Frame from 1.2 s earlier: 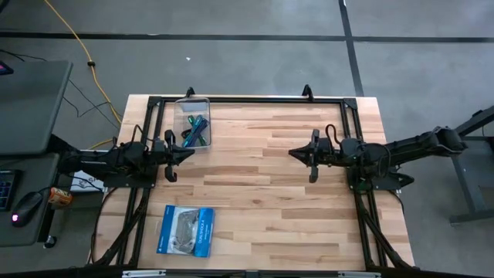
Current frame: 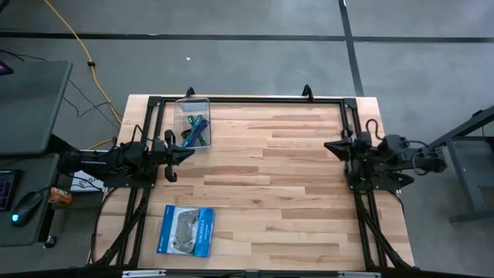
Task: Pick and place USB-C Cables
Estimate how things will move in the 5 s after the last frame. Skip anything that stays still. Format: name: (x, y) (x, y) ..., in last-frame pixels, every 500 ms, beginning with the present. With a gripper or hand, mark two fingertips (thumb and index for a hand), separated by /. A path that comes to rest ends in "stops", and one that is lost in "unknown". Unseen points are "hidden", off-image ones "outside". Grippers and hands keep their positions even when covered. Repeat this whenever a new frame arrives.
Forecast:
human hand: outside outside outside outside outside outside outside outside (2, 255)/(7, 242) (11, 209)/(28, 193) (9, 211)/(27, 196)
robot's right gripper: (325, 144)/(325, 144) (316, 154)/(316, 154) (312, 164)/(312, 164) (311, 168)/(311, 168) stops

